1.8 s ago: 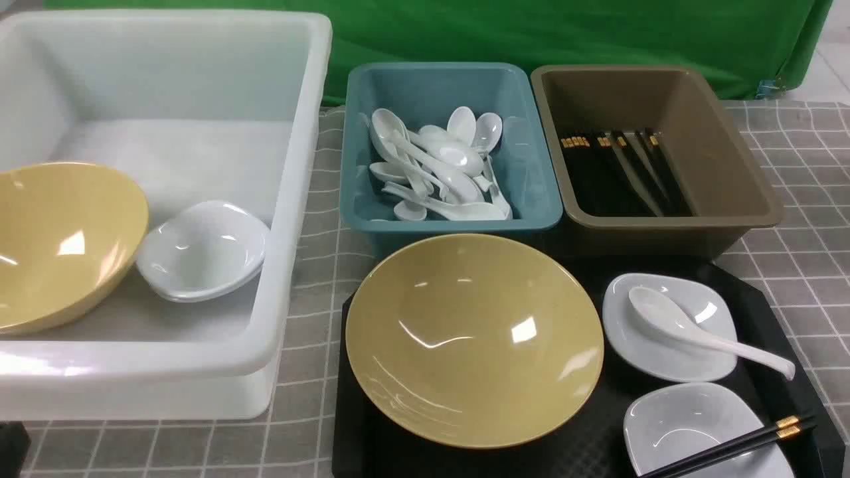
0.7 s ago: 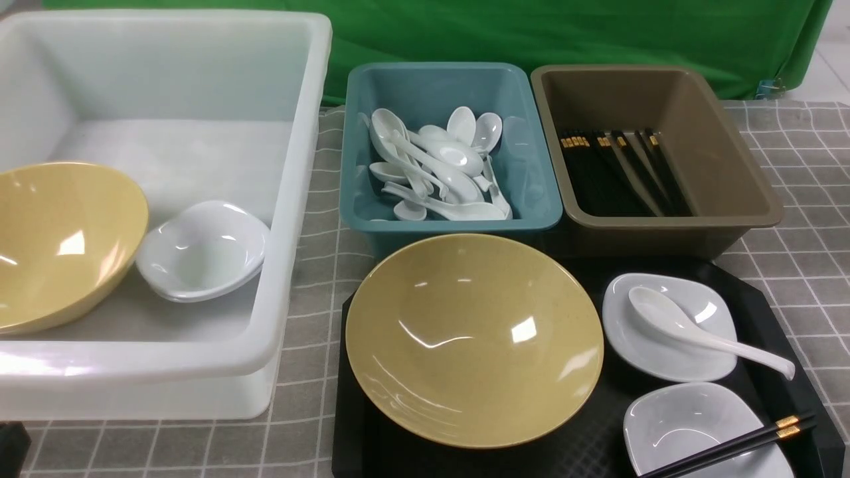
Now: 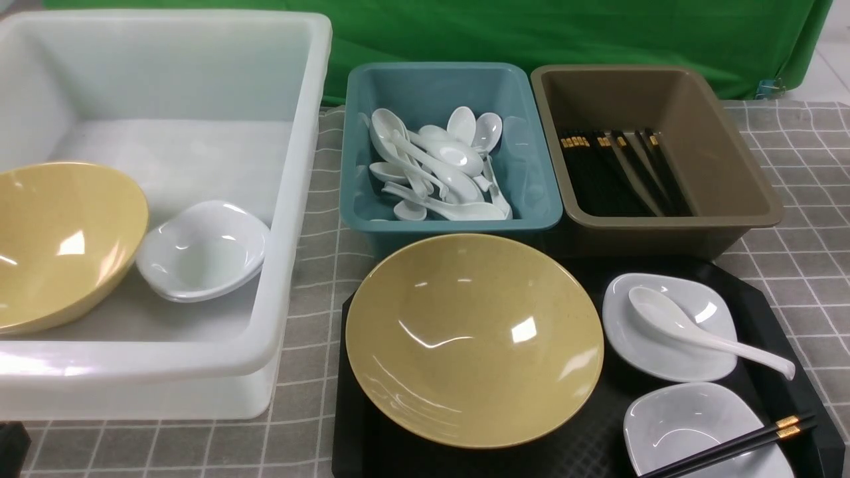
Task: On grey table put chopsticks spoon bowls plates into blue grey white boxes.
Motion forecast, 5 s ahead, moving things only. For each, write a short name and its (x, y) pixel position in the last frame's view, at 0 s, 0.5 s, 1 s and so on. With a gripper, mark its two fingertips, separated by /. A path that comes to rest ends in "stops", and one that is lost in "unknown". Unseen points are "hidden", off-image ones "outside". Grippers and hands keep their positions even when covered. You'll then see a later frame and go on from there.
white spoon: (693, 327) (693, 327) (693, 327) (693, 327) (693, 327) (693, 327) (693, 327) (733, 255) (564, 218) (394, 181) (402, 189)
robot's right gripper: outside outside outside (797, 319)/(841, 307) (735, 341)/(770, 317) (740, 353)/(770, 326) (739, 349)/(758, 331) (785, 299)/(794, 292) (522, 68)/(531, 65) (458, 143)/(486, 126) (657, 57)/(661, 56)

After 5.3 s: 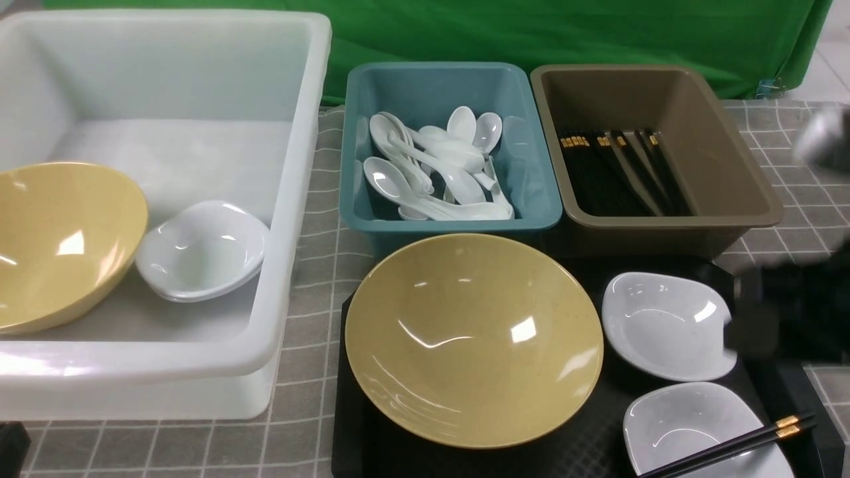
pair of black chopsticks: (720, 453) (720, 453) (738, 459) (754, 463) (788, 324) (722, 164) (630, 147) (604, 178) stops
robot's left gripper: (32, 407)/(35, 407) (32, 407)/(35, 407) (32, 407)/(35, 407) (32, 407)/(35, 407) (32, 407)/(35, 407) (32, 407)/(35, 407) (32, 407)/(35, 407) (32, 407)/(35, 407) (32, 407)/(35, 407) (22, 373)/(22, 371) outside
robot's right gripper: (712, 299)/(749, 306) (682, 401)/(741, 436) (676, 430)/(731, 470) (692, 439)/(702, 446) (743, 376)/(756, 381) outside (591, 68)/(609, 66) (664, 52)/(666, 51) outside outside outside

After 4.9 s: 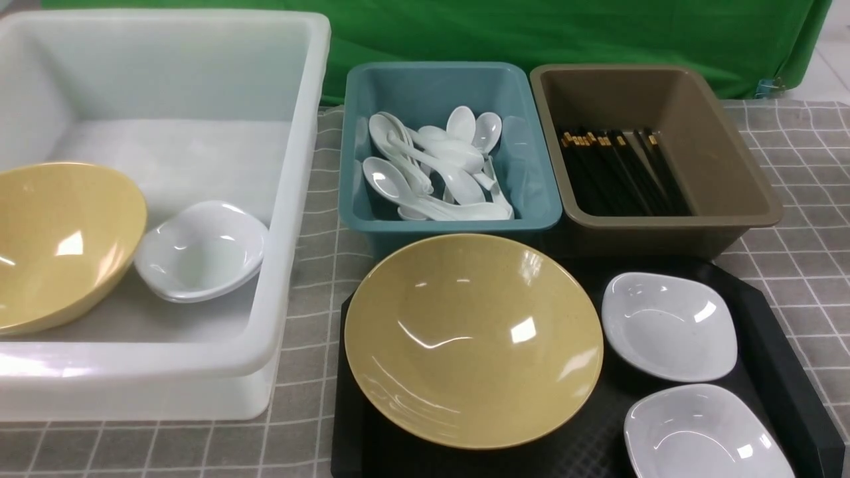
large yellow bowl: (474, 340) (474, 340) (474, 340) (474, 340) (487, 336) (502, 331) (104, 113) (19, 159) (56, 216) (50, 235) (50, 235)
robot's left gripper: outside (178, 209)/(180, 209) (354, 234)/(363, 236) (374, 216)/(411, 230) (397, 243)/(431, 254) (428, 228)/(431, 228) outside outside outside outside outside

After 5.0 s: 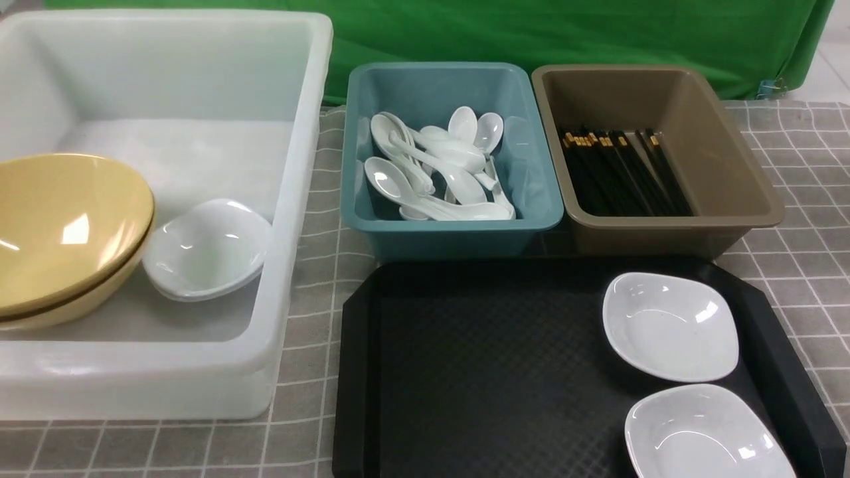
small white dish: (707, 443) (710, 444) (714, 445) (717, 446) (710, 451) (672, 428) (308, 84) (164, 135) (185, 179) (207, 223) (207, 230)
robot's left gripper: outside (375, 251)/(388, 249) (584, 413)/(636, 414) (605, 402)/(653, 399) (653, 414)/(702, 415) (637, 373)/(639, 373) (182, 49)/(184, 48) (128, 72)/(130, 73) (182, 103)/(184, 105) (203, 157)/(205, 158) (220, 156)/(235, 170)

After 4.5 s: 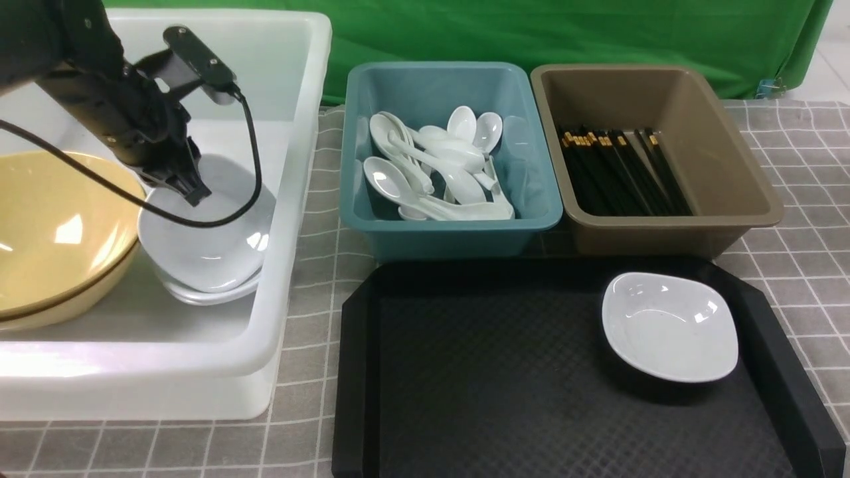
small white dish: (207, 223) (207, 230) (206, 237) (206, 243) (204, 246) (203, 247) (202, 249) stops
robot's left gripper: (203, 157)/(205, 158) (220, 156)/(235, 170) (223, 118)/(261, 147) (228, 154)/(234, 160) (213, 135)/(224, 145) (219, 206)/(219, 206) (238, 211)/(238, 211) (160, 102)/(160, 102) (238, 160)/(238, 160) (213, 113)/(214, 114) (197, 170)/(197, 170)

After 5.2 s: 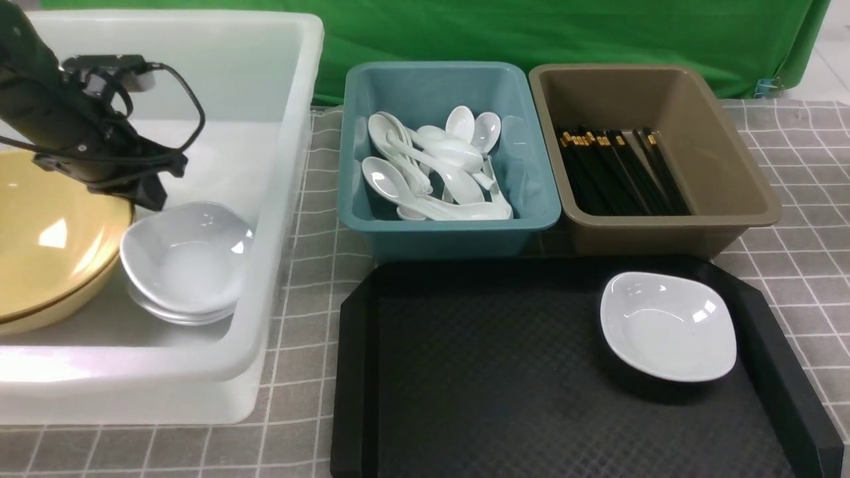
large yellow bowl: (37, 235) (28, 244) (19, 252) stops
small white dish: (187, 258) (171, 266) (155, 274) (169, 274) (170, 272) (170, 272) hidden hidden (170, 272) stops
small white dish: (669, 327) (669, 327) (669, 327) (669, 327) (669, 327) (671, 327) (674, 329) (679, 343) (509, 144) (310, 95) (155, 178)
large white box: (130, 215) (122, 218) (113, 220) stops
robot's left gripper: (166, 180)/(166, 180) (87, 141)/(87, 141) (163, 197)/(163, 197) (197, 163)/(197, 163) (346, 125)/(347, 125) (596, 276)/(628, 280) (612, 289)/(651, 289) (646, 287)/(649, 286) (531, 74)/(534, 73) outside (104, 143)/(107, 143)

